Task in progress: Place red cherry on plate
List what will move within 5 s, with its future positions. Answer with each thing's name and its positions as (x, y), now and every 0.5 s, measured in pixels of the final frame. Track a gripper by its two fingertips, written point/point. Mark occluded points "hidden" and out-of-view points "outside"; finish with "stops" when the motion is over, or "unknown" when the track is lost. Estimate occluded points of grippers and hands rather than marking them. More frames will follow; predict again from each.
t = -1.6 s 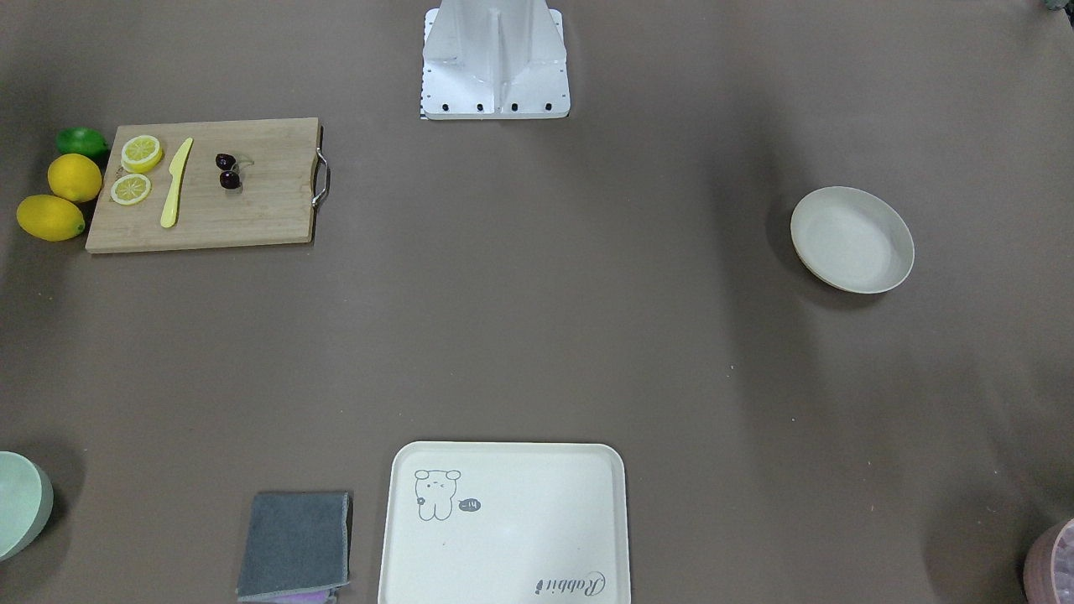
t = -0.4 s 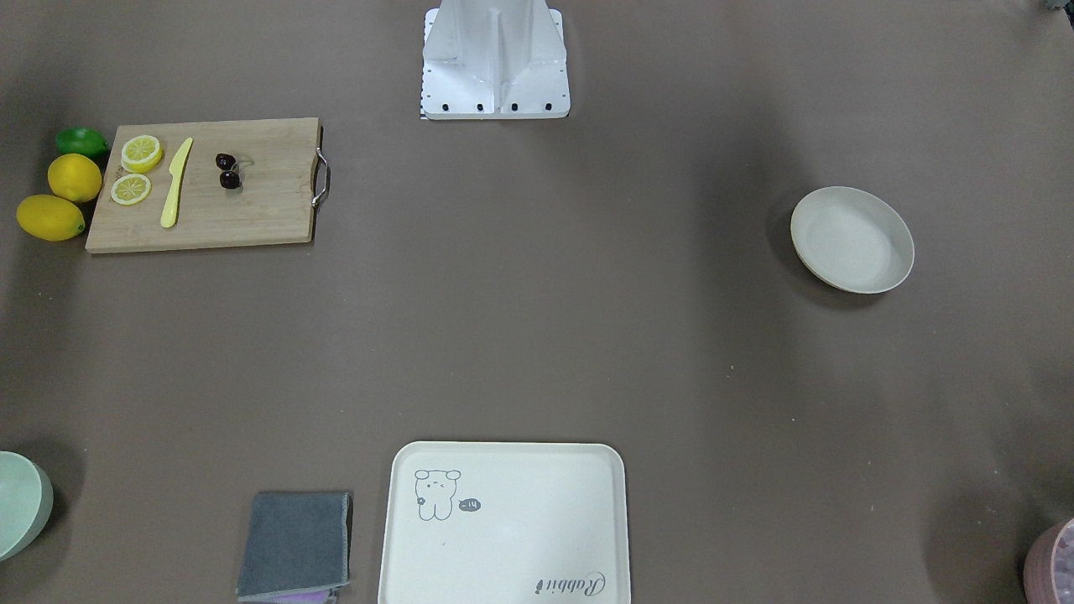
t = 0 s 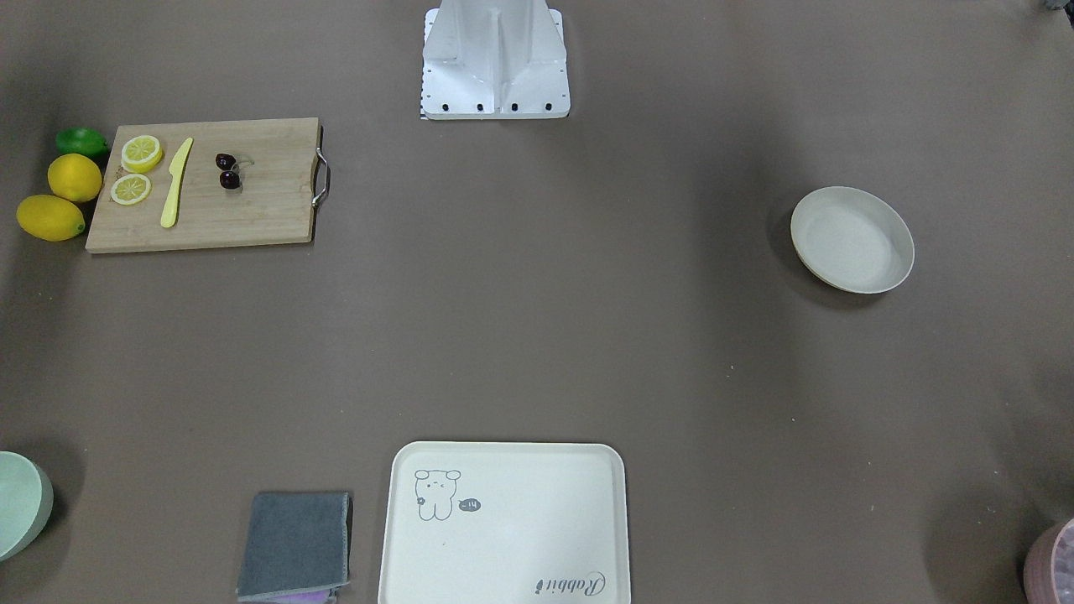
round cream plate: (852, 240) (852, 240) (852, 240) (852, 240) (852, 240) (852, 240) (852, 240) (852, 240) (841, 233) (822, 225) (661, 227)
robot's left gripper: outside outside outside outside/(1061, 223) (1023, 265)/(969, 241) (955, 269)/(913, 248) (923, 261)/(893, 245) (908, 251)/(893, 242) (895, 245)/(893, 244) (846, 237)/(844, 236) (690, 244)/(688, 243)
robot's right gripper: outside outside outside outside (29, 227)/outside stops

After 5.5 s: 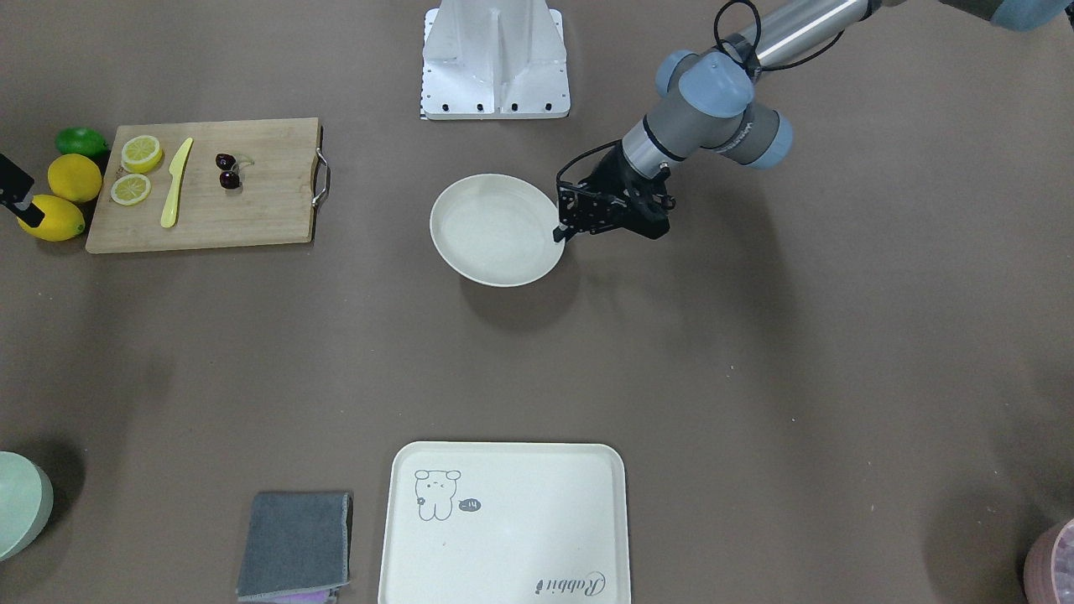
round cream plate: (498, 230) (475, 237) (468, 243) stops
robot's left gripper: (560, 241)/(557, 240) (533, 244)/(530, 244) (535, 243)/(520, 239) (581, 236)/(533, 221) (773, 230)/(721, 212) (1013, 227)/(953, 204) outside outside outside outside outside
robot's right gripper: (35, 222)/outside (35, 222)/outside (35, 222)/outside (39, 221)/outside (112, 222)/(50, 223) (218, 214)/(156, 208) (277, 197)/(214, 190) (252, 188)/(192, 187) (244, 192)/(186, 191) (246, 192)/(193, 190) (250, 186)/(207, 185)

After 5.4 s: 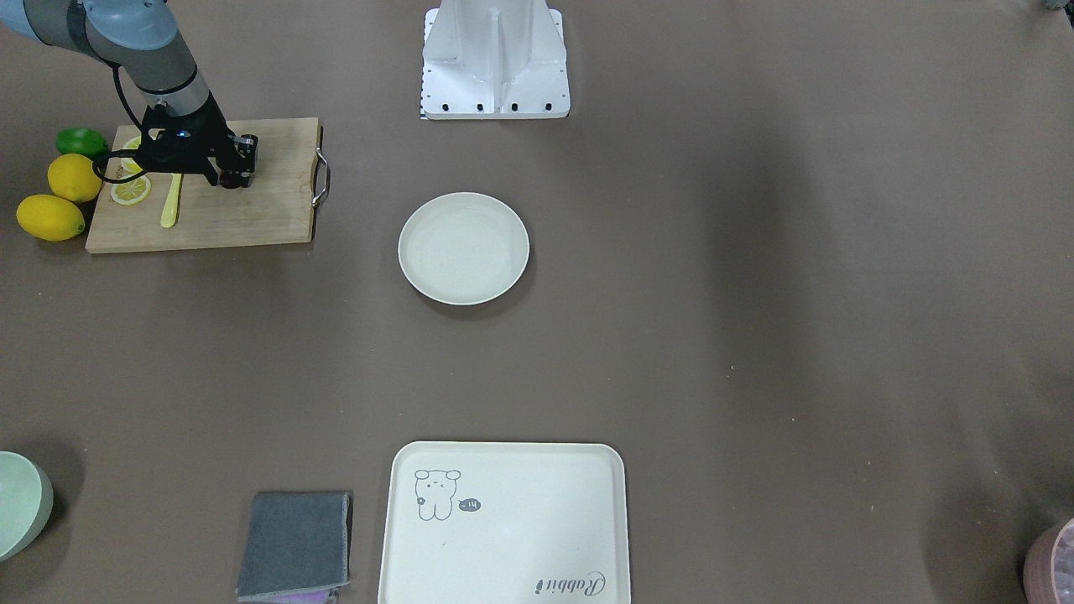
pair of dark red cherries: (228, 171) (230, 171) (260, 170) (315, 171) (379, 190) (452, 225) (488, 249) stops
robot's left gripper: outside outside outside outside outside outside outside outside outside outside outside/(1062, 221)
robot's right gripper: (242, 186)/(214, 185) (236, 185)/(221, 185) (246, 178)/(231, 178) (304, 180)/(288, 180) (403, 195)/(387, 193) (481, 234)/(466, 231) (497, 259)/(468, 252) (484, 268)/(429, 255) (376, 277)/(315, 267) (198, 287)/(121, 283) outside

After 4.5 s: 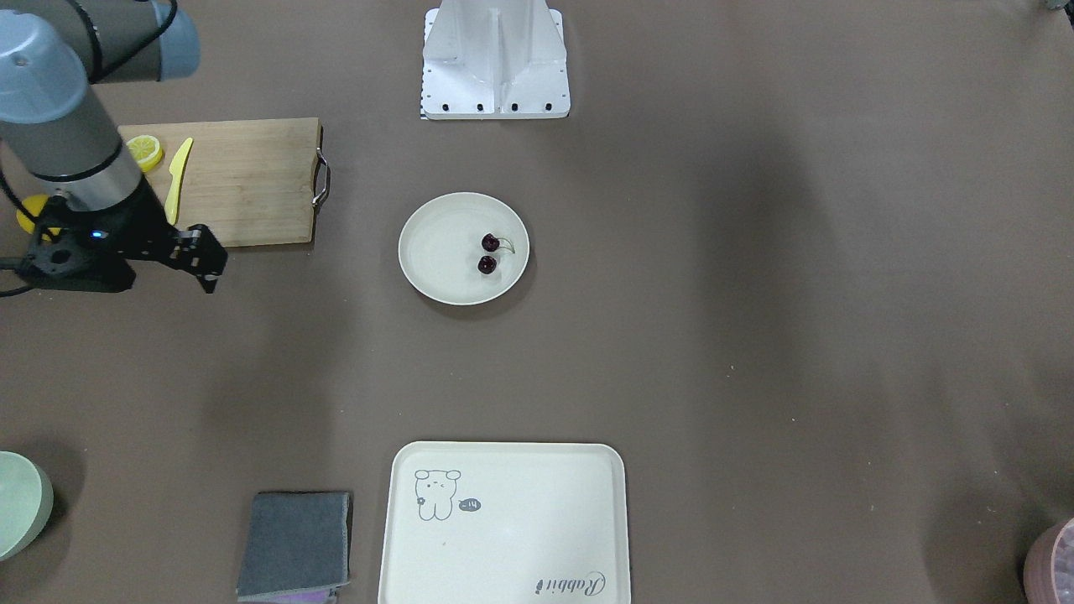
robot's left gripper: outside outside/(1062, 221) outside/(1062, 219) stops
robot's right gripper: (203, 287)/(127, 283) outside outside outside outside outside outside outside outside stops

